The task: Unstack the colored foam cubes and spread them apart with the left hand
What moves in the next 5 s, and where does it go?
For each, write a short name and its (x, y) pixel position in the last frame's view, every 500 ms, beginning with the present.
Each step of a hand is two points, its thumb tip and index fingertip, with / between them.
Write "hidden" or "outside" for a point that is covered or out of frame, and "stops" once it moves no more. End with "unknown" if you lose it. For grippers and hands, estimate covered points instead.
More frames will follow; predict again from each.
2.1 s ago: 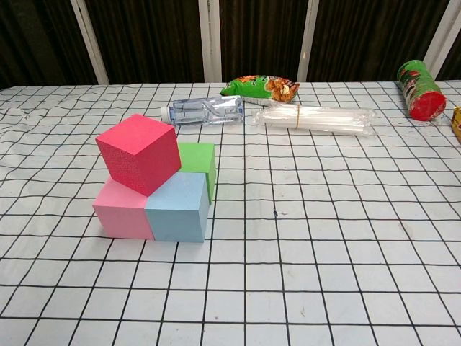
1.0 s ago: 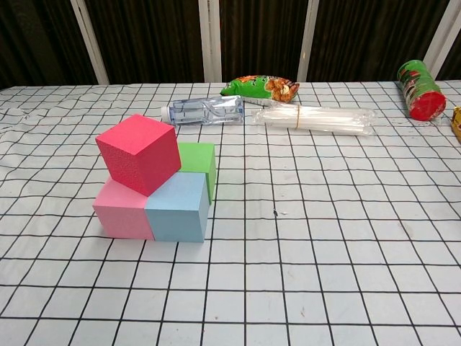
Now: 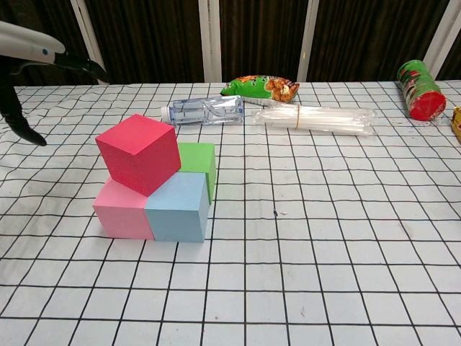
red foam cube: (139, 154) (139, 154) (142, 143) (93, 81) (74, 75) (100, 124) (106, 127) stops
pink foam cube: (128, 204) (128, 204) (128, 204) (128, 204) (128, 204) (128, 204) (128, 204) (128, 204) (134, 206) (164, 207) (171, 208)
blue foam cube: (179, 206) (179, 206) (179, 206) (179, 206) (179, 206) (179, 206) (179, 206) (179, 206) (183, 209) (209, 222) (215, 225)
green foam cube: (190, 172) (190, 172) (190, 172) (190, 172) (190, 172) (190, 172) (190, 172) (190, 172) (196, 171) (244, 159) (262, 154)
yellow foam cube: hidden hidden (141, 171) (141, 171) (141, 171) (141, 171) (141, 171) (141, 171) (150, 171) (202, 161) (220, 156)
five-fingered robot hand: (45, 143)/(108, 81) (92, 157)/(155, 92) (129, 157)/(175, 101) (90, 103)/(127, 55) (64, 83)/(106, 36) (75, 108)/(125, 56) (85, 120)/(143, 59) (3, 192)/(70, 146) (52, 230)/(120, 169) (118, 219)/(178, 162) (136, 208)/(195, 154)

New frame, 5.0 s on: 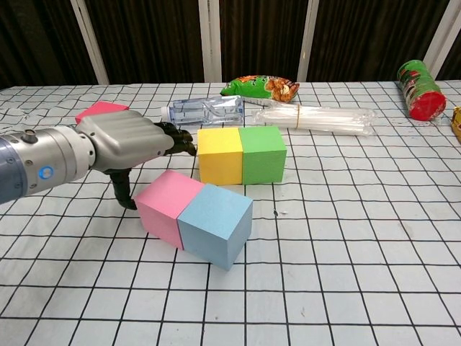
pink foam cube: (171, 208) (171, 208) (171, 208) (150, 189) (102, 142) (87, 158) stops
yellow foam cube: (220, 156) (220, 156) (220, 156) (220, 156) (220, 156) (220, 156) (220, 156) (220, 156) (220, 156) (214, 140) (190, 139)
five-fingered robot hand: (136, 208)/(195, 154) (92, 209)/(166, 150) (137, 229)/(207, 173) (124, 204)/(174, 160) (71, 153)/(128, 109) (86, 157)/(142, 102) (150, 170)/(192, 113) (184, 170)/(223, 112) (200, 176)/(235, 122) (195, 160)/(227, 110) (166, 157)/(205, 108)

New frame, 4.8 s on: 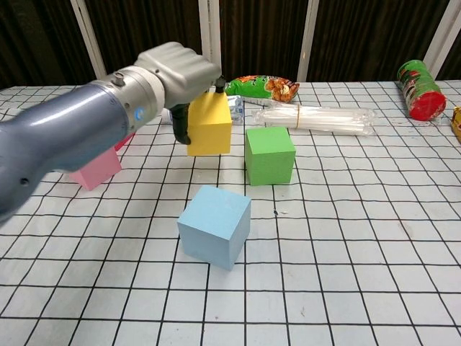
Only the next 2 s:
yellow foam cube: (209, 124) (161, 162) (130, 197) (128, 209) (128, 209)
five-fingered robot hand: (189, 143)/(220, 93) (132, 180)/(182, 130) (77, 219)/(153, 163) (22, 155)/(96, 98) outside

